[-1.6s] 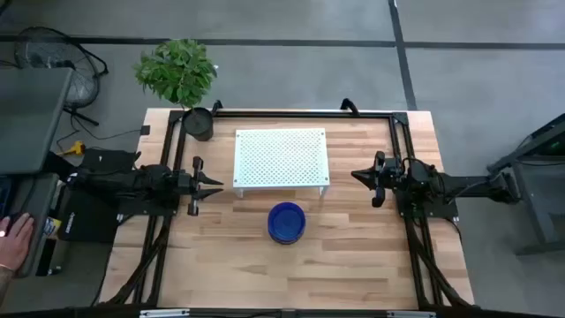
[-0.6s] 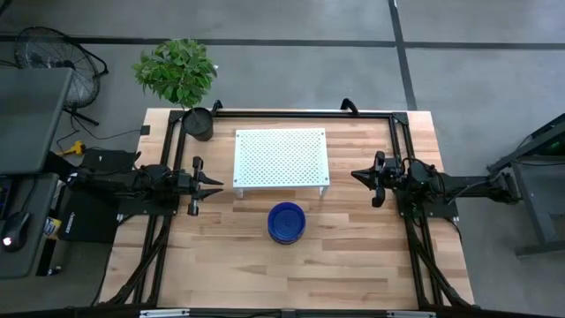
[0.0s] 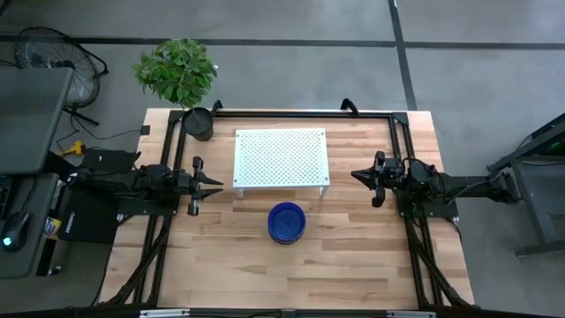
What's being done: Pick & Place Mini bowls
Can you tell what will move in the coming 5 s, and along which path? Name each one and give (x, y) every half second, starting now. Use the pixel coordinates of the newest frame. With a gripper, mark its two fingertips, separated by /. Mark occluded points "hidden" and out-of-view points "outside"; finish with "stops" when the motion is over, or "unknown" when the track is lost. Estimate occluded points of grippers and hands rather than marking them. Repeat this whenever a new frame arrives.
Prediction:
right gripper: (351, 172)/(351, 174) (351, 172)/(351, 174) (351, 172)/(351, 174) (351, 173)/(351, 174) (351, 174)/(351, 176) (351, 176)/(351, 177) (348, 179)/(348, 181) (332, 190)/(333, 192) (317, 201)/(318, 203) (305, 211)/(308, 215) (299, 219)/(304, 225)

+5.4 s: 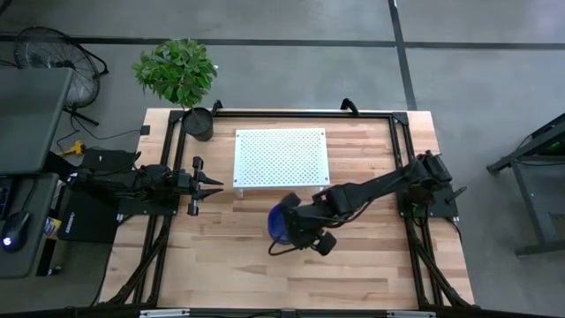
blue mini bowl: (287, 222) (287, 222) (287, 222) (285, 221) (286, 219) (287, 215) (286, 209) (286, 202) (284, 195) (278, 187) (270, 182)
right gripper: (294, 225)/(301, 234) (293, 228)/(300, 237) (293, 228)/(299, 236) (295, 231)/(298, 235) (295, 229)/(298, 233) (296, 226)/(298, 229) (295, 220)/(298, 223) (295, 214)/(298, 217) (292, 207)/(295, 211) (285, 201)/(287, 204) (276, 195)/(278, 199)

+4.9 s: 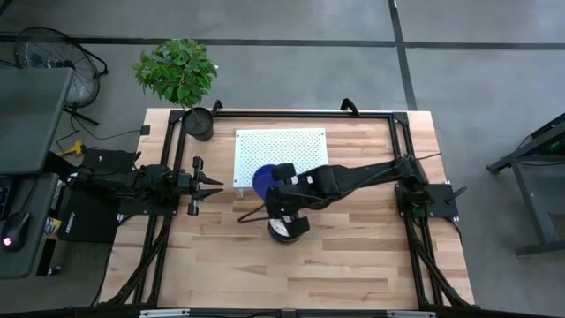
blue mini bowl: (272, 184) (262, 175) (259, 154) stops
right gripper: (278, 197)/(280, 201) (267, 188)/(268, 192) (267, 164)/(269, 168) (268, 161)/(271, 165) (270, 158)/(273, 161) (271, 159)/(274, 162) (270, 158)/(275, 164) (268, 158)/(275, 166) (271, 164)/(278, 172) (276, 179)/(282, 188) (282, 211)/(288, 221)

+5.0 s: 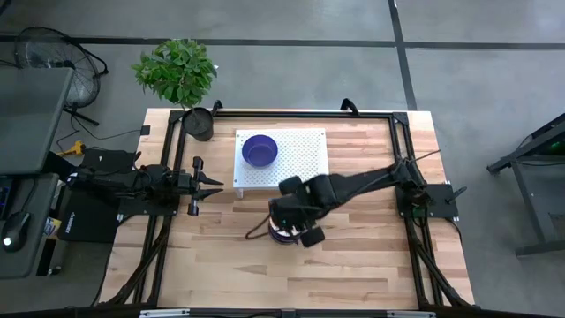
white patterned mini bowl: (287, 221) (287, 221) (287, 221) (287, 221) (286, 221) (286, 221) (286, 221) (285, 220) (283, 220) (281, 216) (284, 194)
right gripper: (282, 211)/(288, 221) (286, 228)/(290, 238) (287, 228)/(291, 238) (287, 229)/(291, 238) (288, 231)/(291, 238) (288, 232)/(291, 237) (288, 232)/(290, 236) (288, 232)/(289, 236) (286, 232)/(287, 236) (284, 230)/(285, 233) (287, 209)/(288, 213)

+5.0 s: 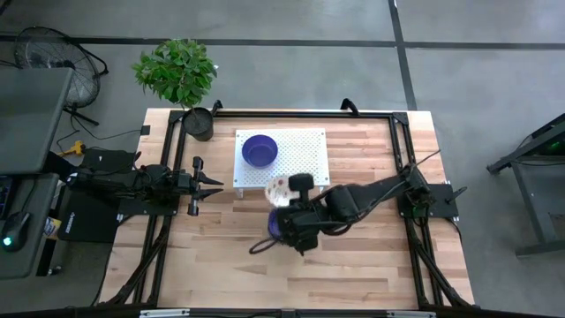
white patterned mini bowl: (284, 194) (296, 158) (307, 146) (302, 149) stops
right gripper: (287, 209)/(288, 213) (296, 172)/(296, 176) (305, 160)/(305, 163) (303, 163)/(303, 166) (302, 164)/(304, 169) (304, 167)/(306, 175) (308, 176)/(310, 185) (313, 185)/(313, 195) (309, 214)/(311, 224) (296, 231)/(298, 240) (288, 238)/(290, 248)

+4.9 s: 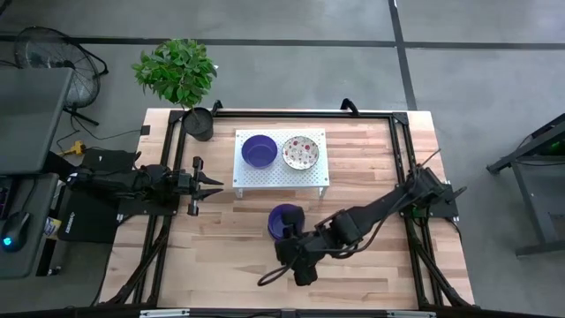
blue mini bowl: (286, 223) (286, 223) (286, 223) (286, 223) (286, 223) (286, 223) (286, 219) (283, 214) (279, 208) (272, 191) (260, 156)
right gripper: (288, 238)/(290, 248) (288, 237)/(289, 247) (288, 235)/(289, 245) (286, 233)/(288, 243) (285, 235)/(287, 242) (286, 237)/(287, 241) (286, 234)/(287, 238) (284, 229)/(285, 232) (281, 223)/(282, 227) (277, 206)/(278, 209) (268, 170)/(270, 172)

